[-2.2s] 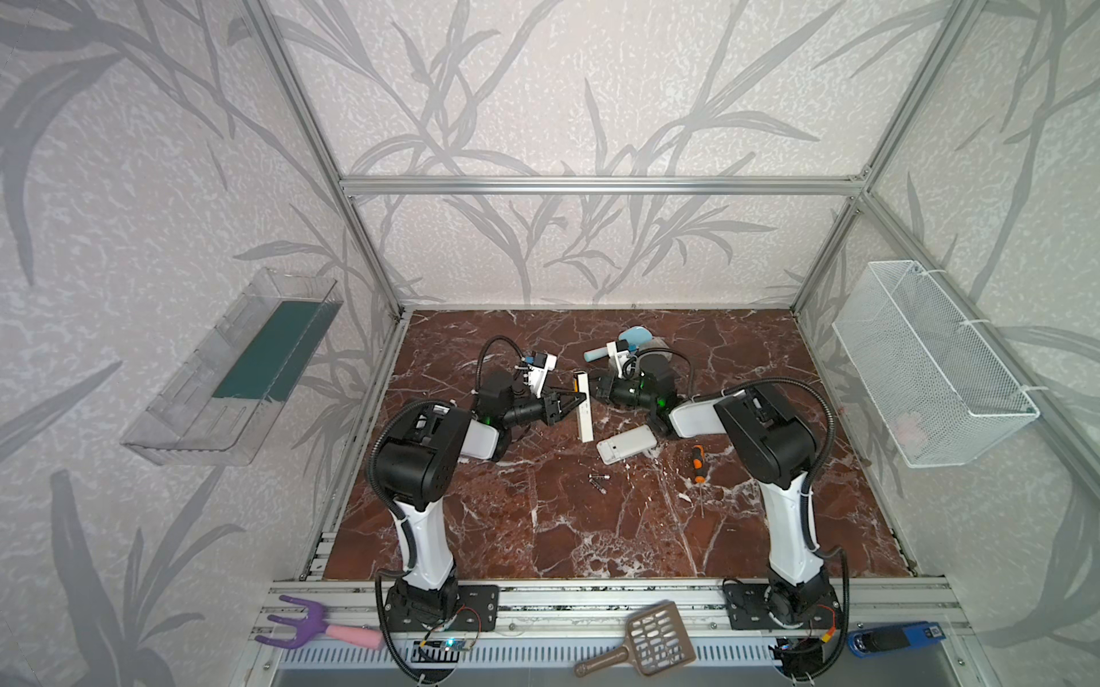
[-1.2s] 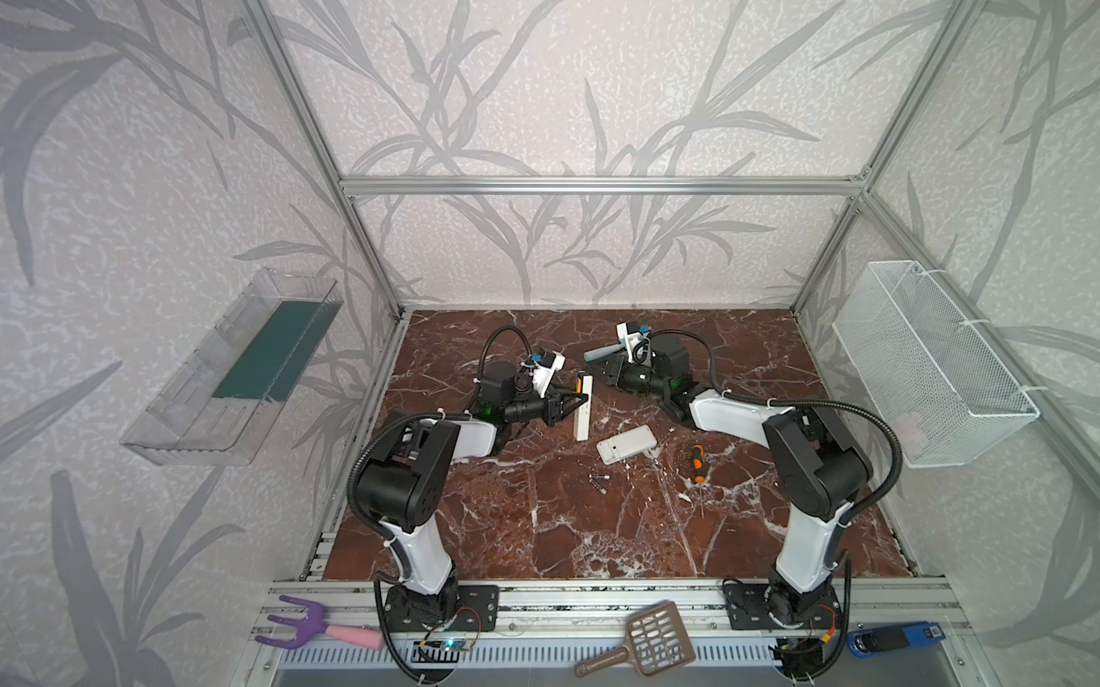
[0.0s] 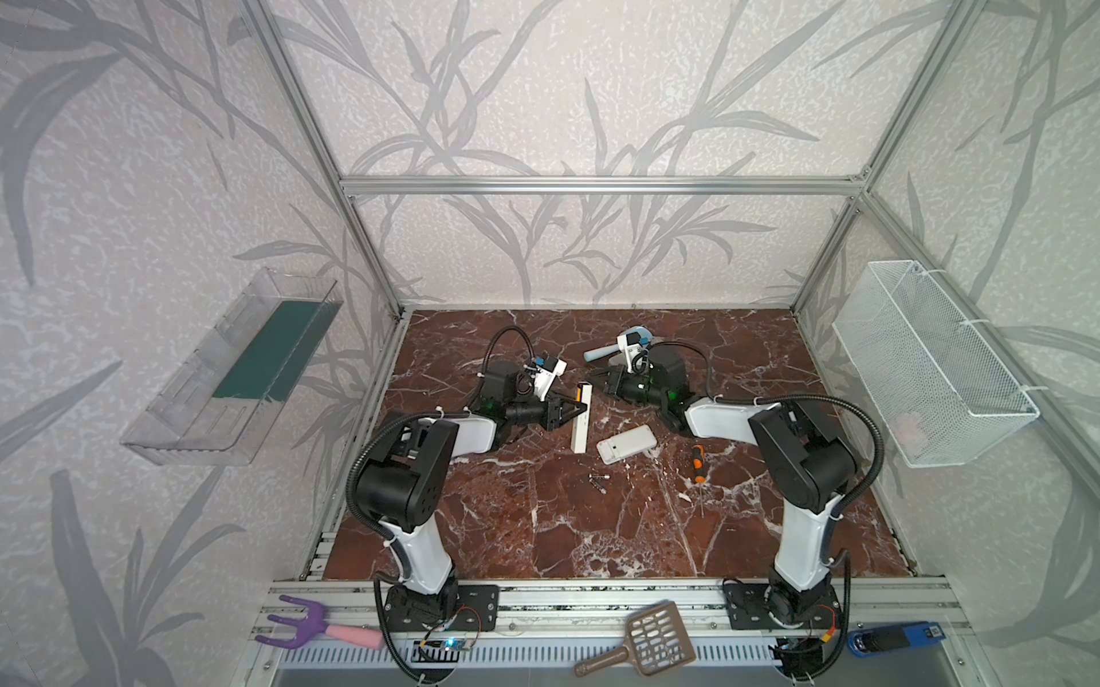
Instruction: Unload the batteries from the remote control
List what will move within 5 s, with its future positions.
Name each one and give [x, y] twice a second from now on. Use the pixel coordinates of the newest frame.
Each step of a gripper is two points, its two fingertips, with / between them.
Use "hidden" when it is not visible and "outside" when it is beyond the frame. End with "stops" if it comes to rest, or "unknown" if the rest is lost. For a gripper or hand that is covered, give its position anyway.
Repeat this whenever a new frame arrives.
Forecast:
slim white remote with green batteries: [581, 419] [581, 411] [581, 397] [582, 398] [584, 399] [584, 400] [584, 402] [586, 405] [585, 402] [580, 398] [574, 392]
long white battery cover: [583, 419] [583, 411] [583, 398] [584, 400] [586, 401] [586, 402] [586, 404] [588, 406] [590, 409] [590, 425] [586, 455]
robot's left gripper: [582, 404]/[587, 407] [582, 392]/[586, 395] [580, 391]/[584, 395] [582, 382]/[586, 389] [585, 385]/[588, 392] [585, 386]/[588, 394] [585, 389]/[588, 396] [587, 392]/[590, 398] [587, 390]/[591, 395] [582, 382]/[587, 386] [579, 380]/[584, 384]
robot's right gripper: [584, 378]/[584, 379] [581, 399]/[581, 399] [591, 398]/[597, 402] [590, 363]/[597, 367] [586, 369]/[591, 374] [589, 366]/[592, 369] [587, 366]/[587, 367] [588, 370]/[588, 371] [590, 369]/[591, 370] [584, 401]/[584, 401] [599, 396]/[600, 396]

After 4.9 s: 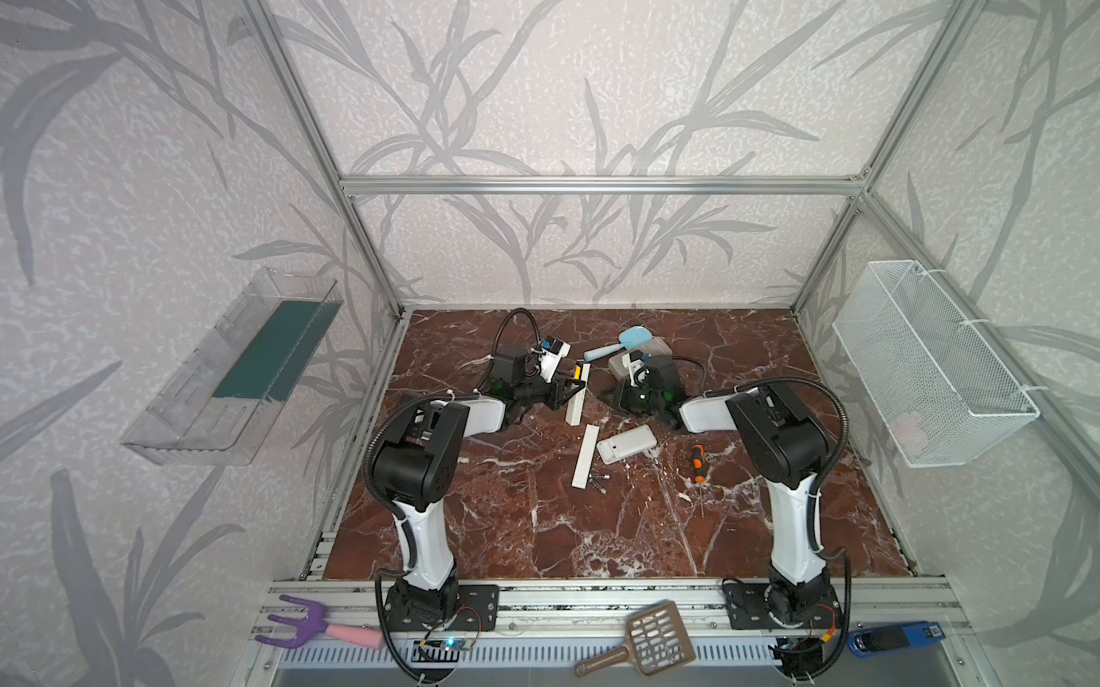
slim white remote with green batteries: [576, 393] [569, 390] [567, 369] [567, 364] [566, 364] [559, 383] [552, 417] [549, 443] [553, 450] [557, 444] [583, 436]
robot's left gripper: [579, 380]/[585, 384] [570, 375]/[576, 379] [564, 352]/[568, 358] [566, 345]/[566, 352] [566, 346]/[565, 353] [536, 336]/[540, 356] [493, 349]/[514, 356] [464, 378]/[499, 376] [470, 400]/[502, 394] [480, 404]/[509, 398] [504, 410]/[532, 408]
robot's right gripper: [596, 396]/[597, 396] [608, 382]/[614, 382] [606, 391]/[613, 384] [581, 406]/[586, 392] [562, 395]/[564, 388] [561, 398]/[567, 393] [562, 444]/[572, 440] [556, 474]/[565, 468] [557, 474]/[567, 468] [560, 470]/[570, 465] [582, 458]/[593, 454]

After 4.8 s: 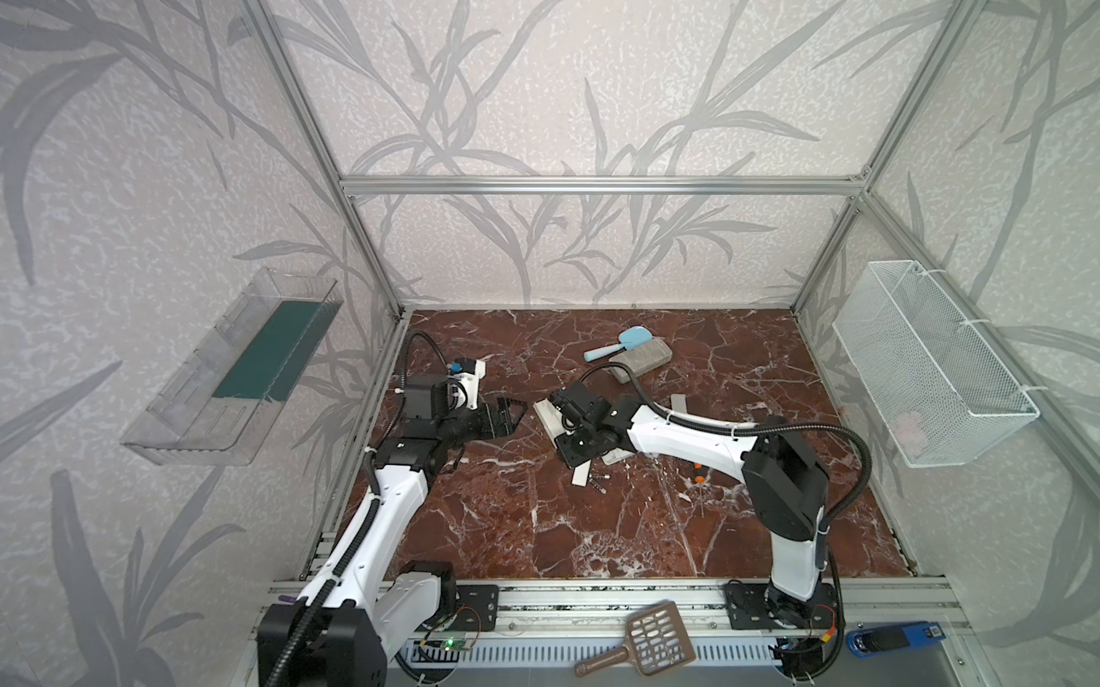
slim white remote with green batteries: [557, 429] [626, 454] [650, 485] [635, 477] [622, 452] stops
orange and black screwdriver: [698, 464] [698, 464] hidden hidden [698, 464] [698, 464] [698, 464] [702, 442] [682, 415] [661, 391] [657, 390]
robot's left gripper: [497, 408]/[526, 405] [532, 419]/[559, 420] [554, 431]/[577, 433] [551, 432]/[576, 434] [550, 433]/[574, 436] [554, 431]/[579, 433] [590, 442]/[614, 452] [596, 437]/[620, 449] [630, 417]/[649, 437] [654, 428]/[663, 440] [655, 429]/[656, 429]
robot's right gripper: [560, 455]/[571, 450] [636, 484]/[647, 480] [656, 521]/[666, 516] [641, 505]/[652, 499] [630, 475]/[640, 470] [661, 451]/[681, 446] [693, 477]/[713, 478] [696, 460]/[703, 460] [671, 405]/[677, 404] [653, 398]/[657, 395] [651, 395]/[654, 391]

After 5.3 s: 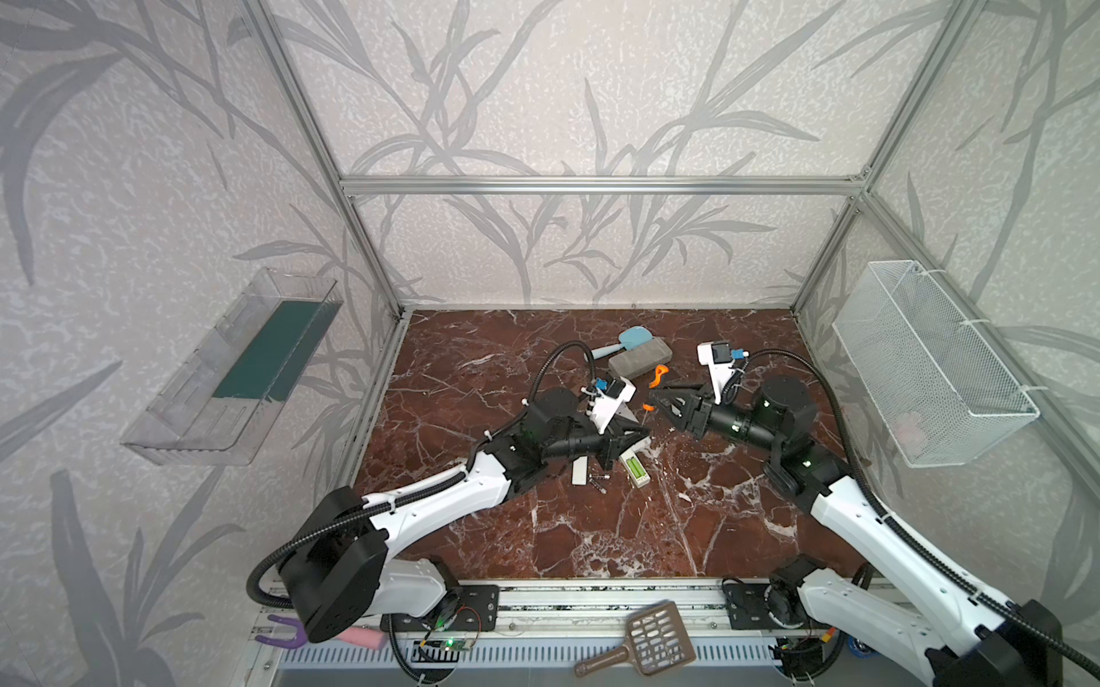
slim white remote with green batteries: [627, 455] [627, 455] [627, 455] [627, 455] [627, 455] [627, 455] [632, 460] [643, 472] [652, 481] stops
orange and black screwdriver: [655, 390] [641, 392] [645, 403] [650, 414] [652, 431] [660, 435] [668, 441] [674, 452] [679, 459] [680, 455] [686, 446]
robot's left gripper: [647, 430]/[647, 430] [627, 427]/[628, 428] [625, 428]/[626, 429] [607, 418]/[628, 437] [599, 434]/[616, 438] [603, 406]/[616, 406] [609, 427]/[621, 426] [616, 464]/[628, 464] [607, 454]/[622, 456] stops
robot's right gripper: [649, 394]/[657, 388] [632, 396]/[646, 396] [621, 393]/[632, 395] [628, 397]/[636, 396] [635, 434]/[644, 429] [646, 437]/[655, 432] [651, 434]/[660, 430] [658, 444]/[667, 441] [671, 464]/[681, 462] [670, 451]/[679, 449] [673, 441]/[683, 440]

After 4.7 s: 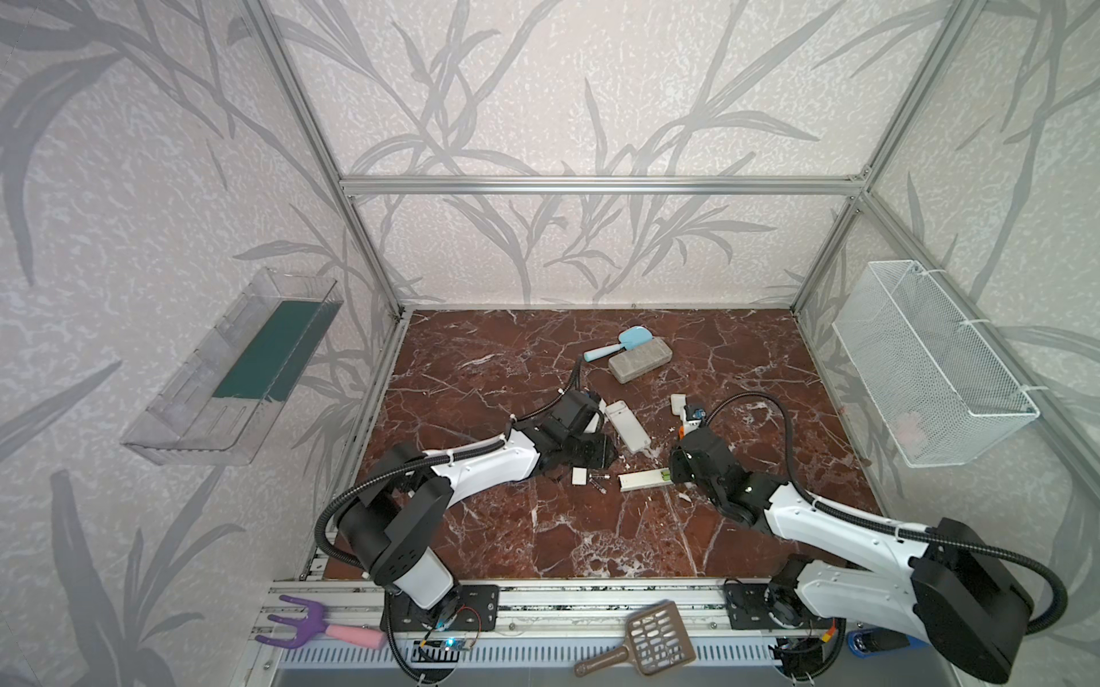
orange and black screwdriver: [681, 453] [690, 442] [693, 435] [689, 437] [687, 440] [685, 440] [689, 442] [693, 443] stops
robot's left gripper: [602, 454]/[617, 455] [608, 457]/[624, 459] [615, 474]/[633, 475] [613, 481]/[631, 481] [611, 486]/[630, 486] [613, 486]/[631, 486] [614, 486]/[631, 486] [615, 486]/[631, 486] [618, 488]/[631, 487] [618, 481]/[635, 481] [625, 482]/[638, 481]
robot's right gripper: [672, 444]/[683, 443] [679, 431]/[690, 430] [682, 423]/[693, 422] [676, 428]/[685, 426] [676, 430]/[685, 427] [671, 430]/[681, 427] [674, 429]/[683, 425] [673, 431]/[682, 427] [686, 436]/[695, 434] stops

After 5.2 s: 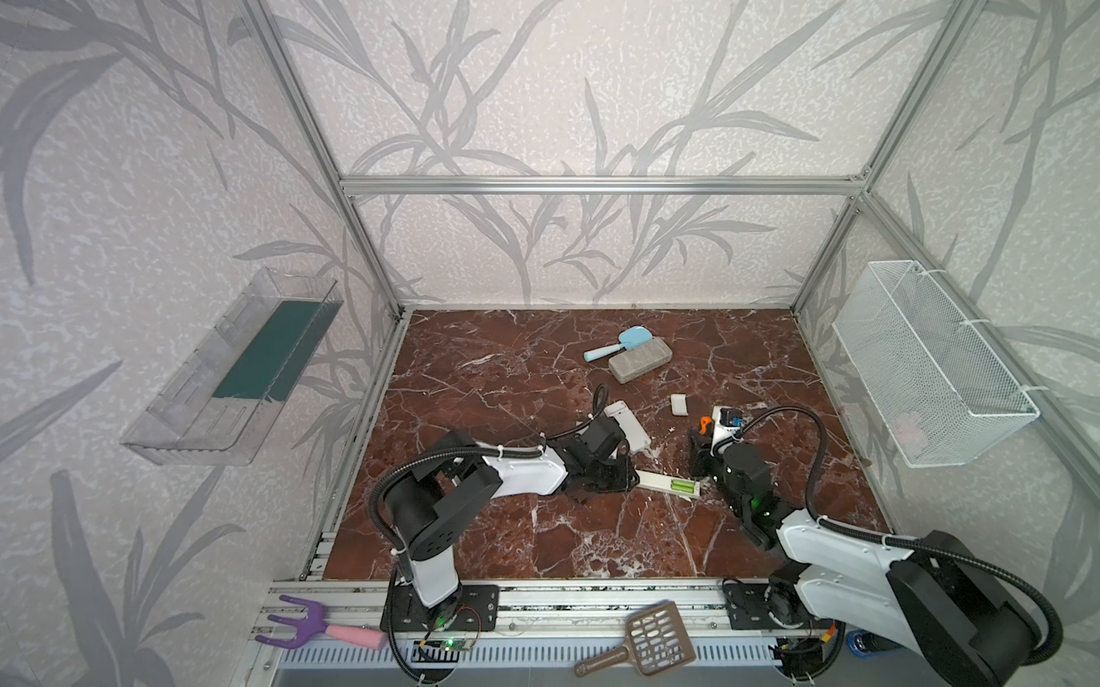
slim white remote with green batteries: [665, 484] [667, 484] [665, 483] [667, 484] [662, 468] [658, 455] stops
orange and black screwdriver: [701, 443] [703, 436] [719, 423] [747, 445] [751, 453] [734, 444] [720, 432] [710, 426] [704, 424] [698, 424] [694, 429]
robot's left gripper: [627, 482]/[638, 481] [627, 482]/[636, 481] [619, 483]/[632, 482] [679, 496]/[690, 502] [668, 481]/[679, 484] [653, 471]/[665, 474] [682, 456]/[697, 469] [689, 459]/[697, 467] [689, 460]/[690, 460] [676, 458]/[676, 458] [674, 460]/[674, 460]
robot's right gripper: [690, 430]/[700, 430] [691, 421]/[700, 423] [706, 409]/[716, 410] [735, 441]/[746, 444] [737, 448]/[747, 451] [716, 439]/[725, 442] [693, 422]/[701, 423] [690, 419]/[696, 419] [689, 414]/[703, 418] [688, 417]/[705, 426] [680, 415]/[693, 424]

